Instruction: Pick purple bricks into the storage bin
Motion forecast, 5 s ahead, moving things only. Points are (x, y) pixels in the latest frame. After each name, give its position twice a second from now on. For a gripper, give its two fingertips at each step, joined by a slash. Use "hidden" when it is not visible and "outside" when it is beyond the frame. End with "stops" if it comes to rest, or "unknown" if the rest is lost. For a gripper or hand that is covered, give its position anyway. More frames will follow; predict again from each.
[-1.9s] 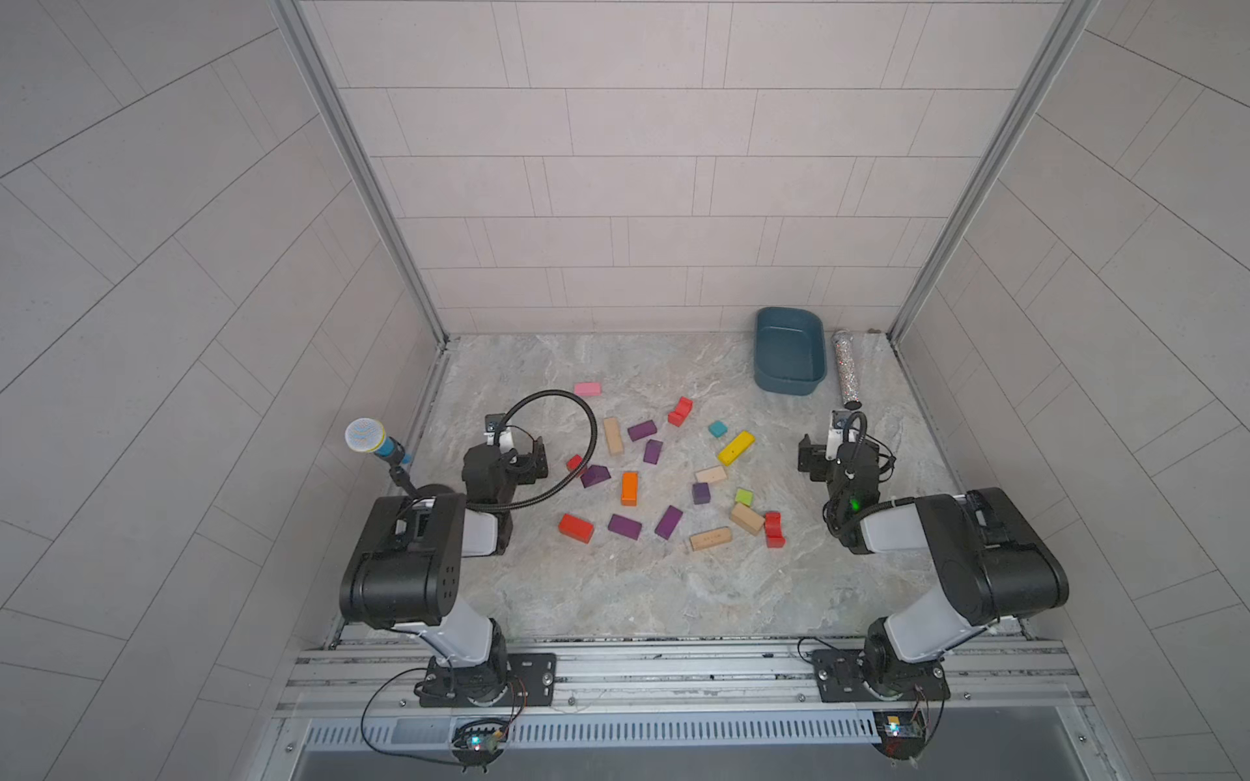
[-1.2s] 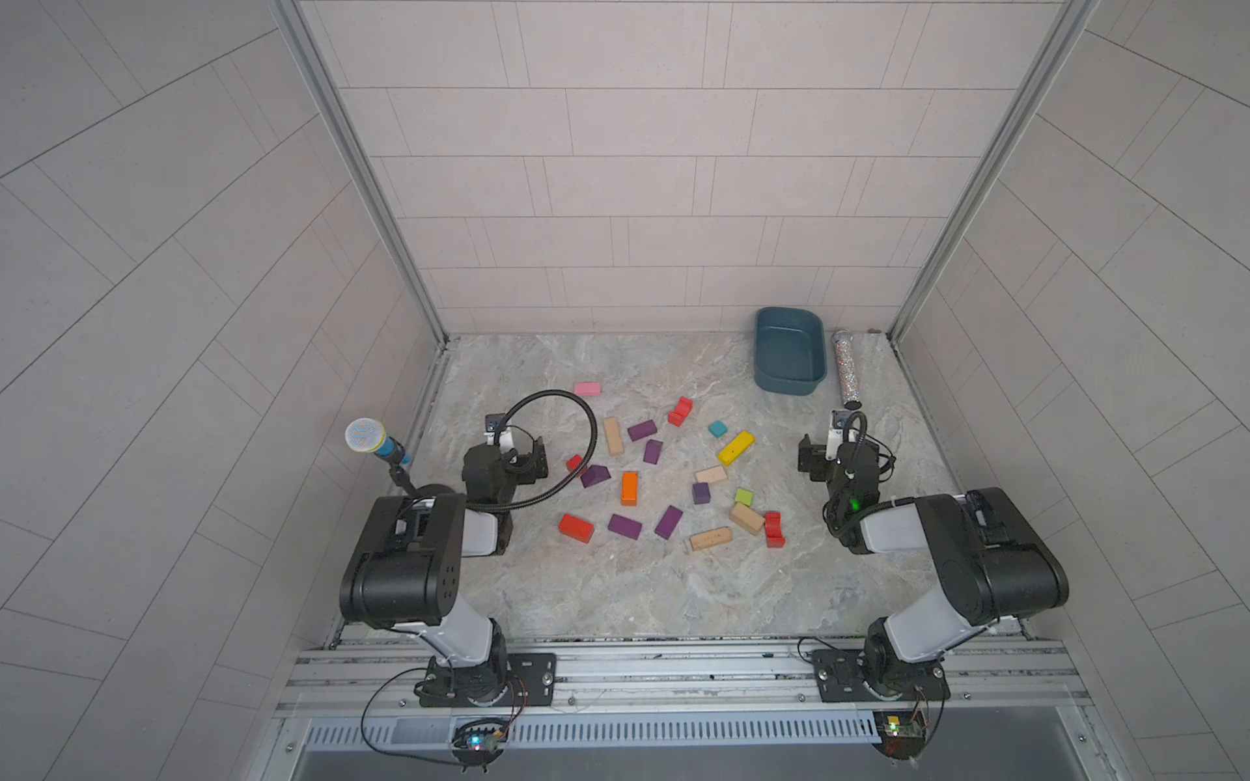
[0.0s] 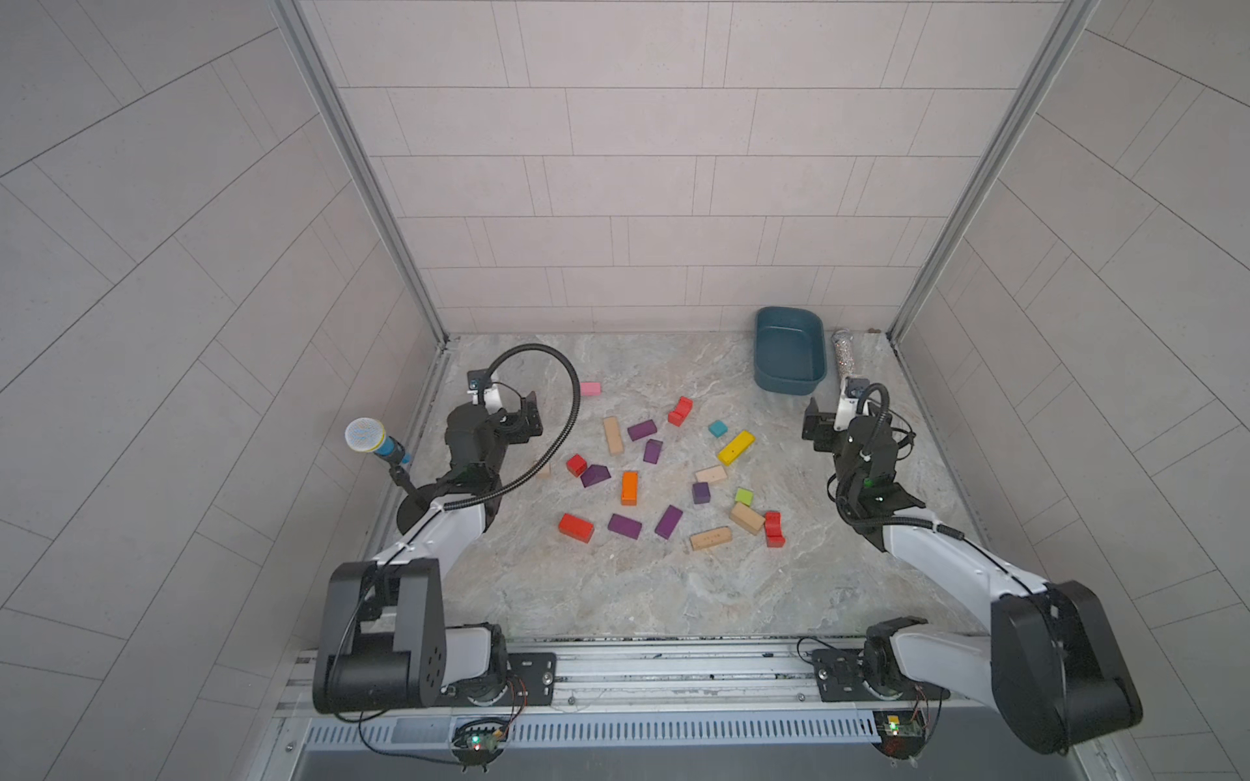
left gripper: (496, 396)/(533, 394) (517, 421)/(553, 420) (539, 446)/(572, 446) (543, 451)/(574, 449) stops
right gripper: (812, 398)/(850, 402) (761, 436)/(794, 433) (710, 475)/(738, 464) (687, 496)/(715, 486) (685, 494)/(711, 488) (687, 496)/(707, 486) (687, 496)/(706, 486) (685, 496)/(707, 485) (711, 428)/(738, 422) (759, 358)/(786, 361) (793, 360)/(814, 370)

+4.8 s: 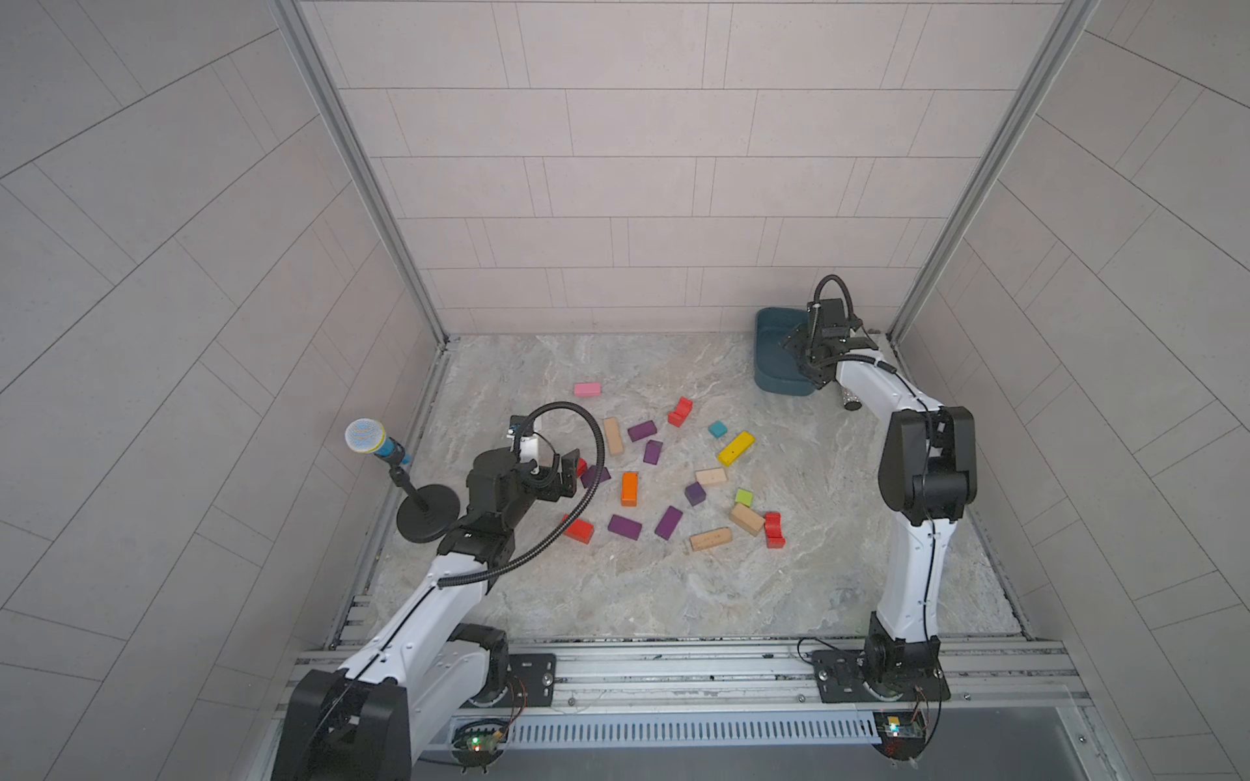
teal storage bin: (789, 349) (789, 349) (780, 347) (742, 336) (717, 353) (708, 369) stops
left gripper: (549, 455)/(578, 455) (550, 456)/(579, 455) (551, 457)/(580, 455) (551, 457)/(580, 455) (551, 457)/(580, 455) (551, 457)/(580, 455) (551, 457)/(580, 455) (552, 457)/(581, 454) (554, 457)/(583, 454) (564, 458)/(591, 461) (571, 468)/(591, 479)
right gripper: (793, 355)/(816, 365) (792, 369)/(810, 381) (790, 380)/(801, 391) (775, 360)/(783, 366) (758, 357)/(766, 361) (751, 365)/(760, 367) (751, 359)/(768, 360) (730, 404)/(757, 398) (689, 496)/(714, 480) (684, 499)/(708, 484) (684, 495)/(703, 484)

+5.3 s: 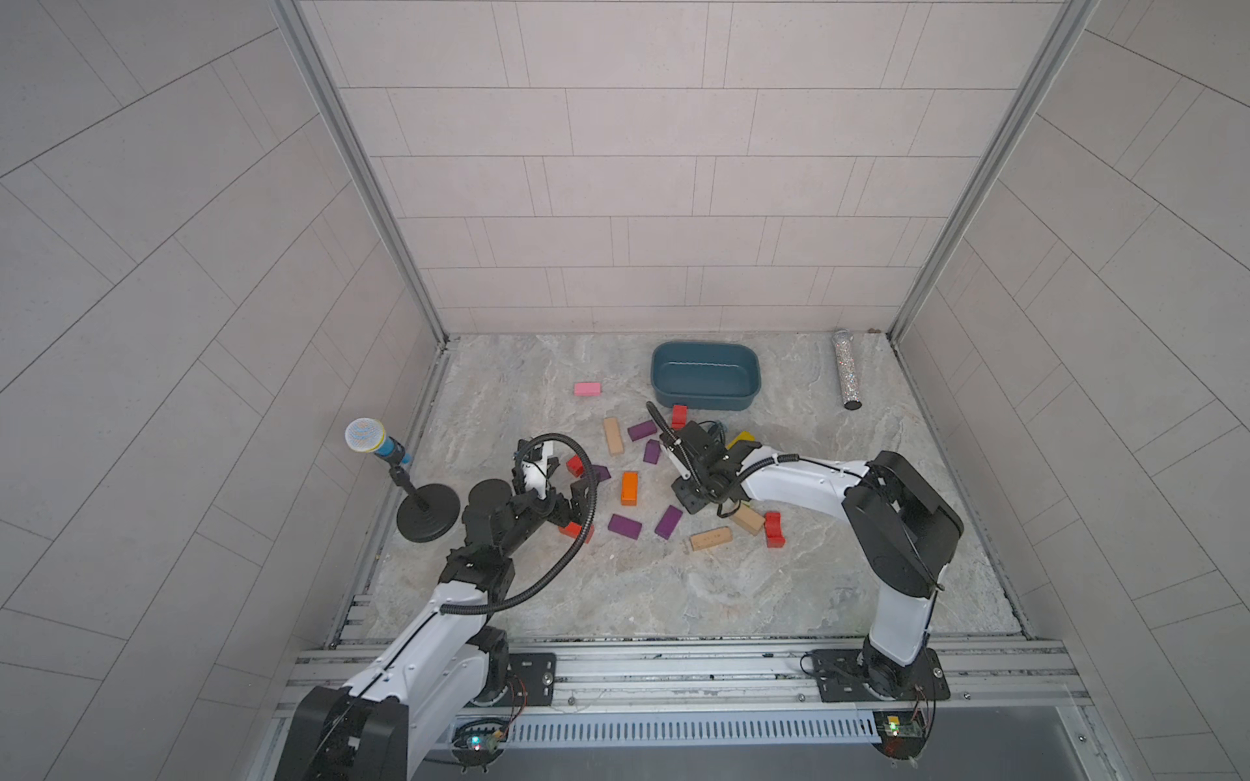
right gripper: (684, 494)/(701, 484) (689, 385)/(707, 377) (689, 365)/(707, 361) (689, 376)/(707, 370) (689, 383)/(708, 377) (686, 376)/(711, 368) (683, 345)/(711, 337) (650, 430)/(678, 424) (640, 443)/(668, 445) (638, 449)/(665, 452) (643, 449)/(661, 453)

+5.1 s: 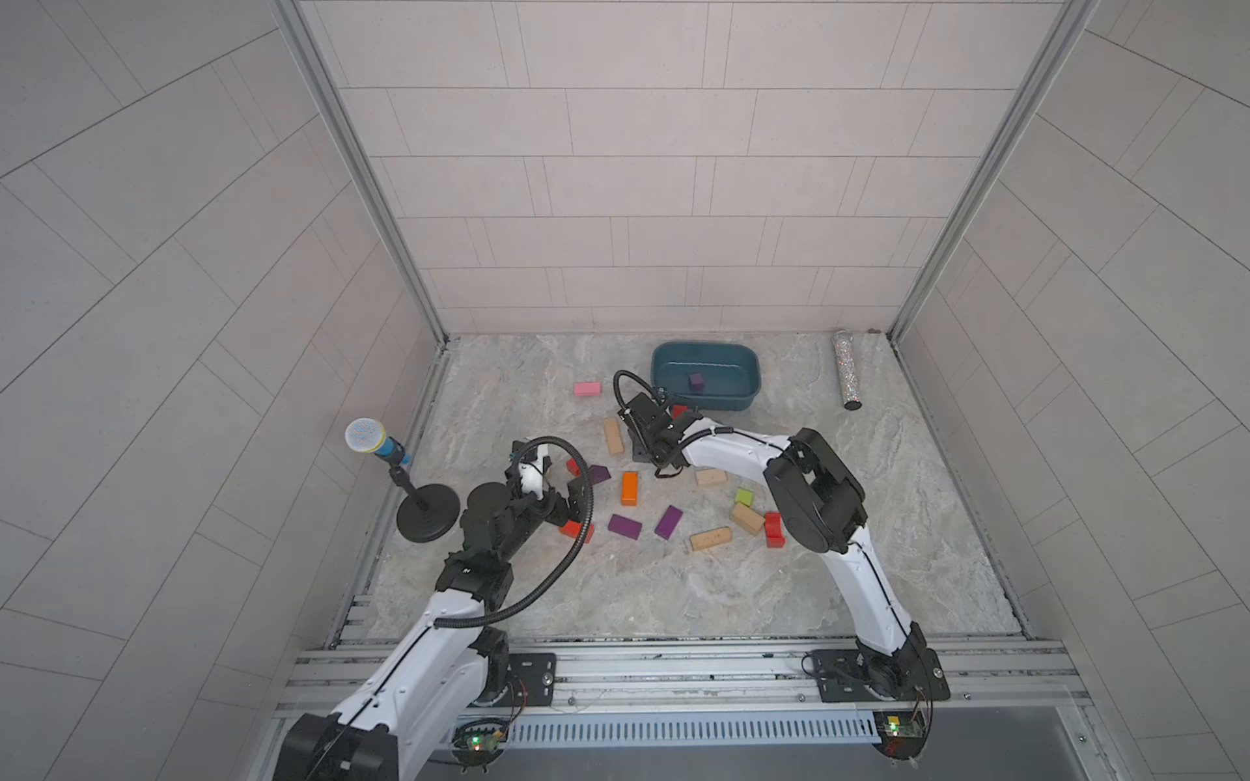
right gripper: (644, 449)/(660, 453) (644, 443)/(660, 447) (661, 399)/(676, 401) (677, 369)/(693, 367) (676, 374)/(693, 372) (676, 373)/(700, 368) (665, 377)/(690, 369) (622, 404)/(639, 420) (632, 410)/(645, 429) (633, 418)/(646, 439) (636, 420)/(646, 439)

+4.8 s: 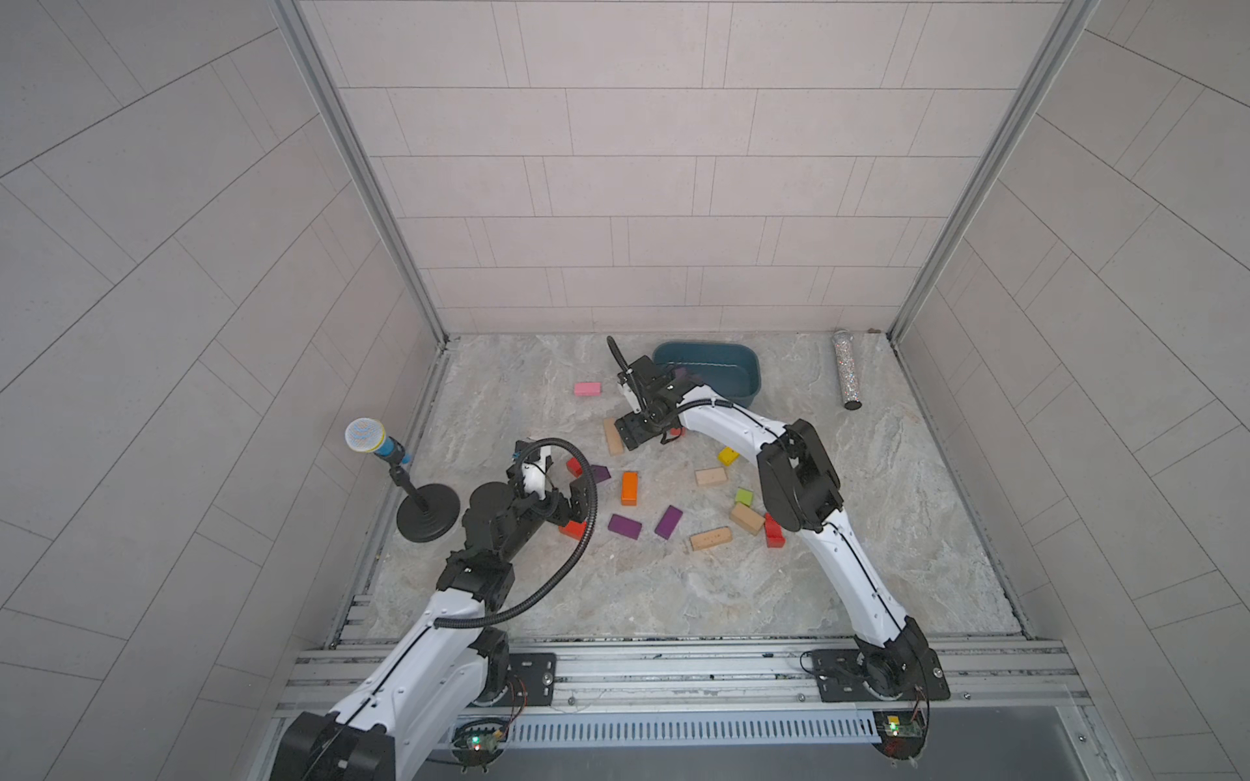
right gripper: (635, 420)/(646, 439) (637, 421)/(646, 438) (639, 422)/(646, 437) (639, 420)/(646, 435) (641, 379)/(648, 394) (703, 354)/(707, 370) (715, 364)/(719, 378) (713, 363)/(719, 381) (704, 364)/(713, 384) (663, 385)/(677, 403) (674, 460)/(692, 478)

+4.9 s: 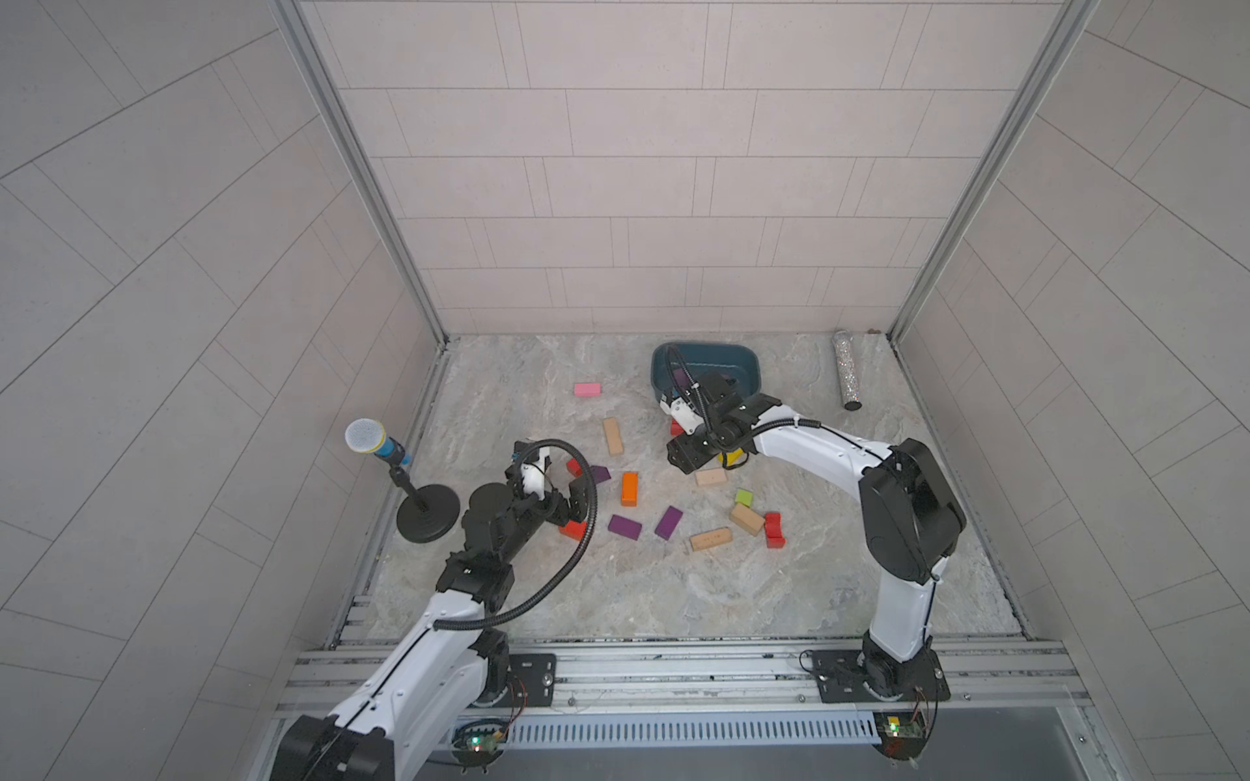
right gripper: (676, 447)/(693, 465) (666, 514)/(688, 530) (658, 522)/(683, 538) (658, 517)/(680, 531) (660, 515)/(677, 528) (666, 487)/(682, 499) (684, 400)/(697, 413) (703, 362)/(712, 376) (707, 364)/(716, 382) (704, 363)/(715, 383) (670, 438)/(687, 457)

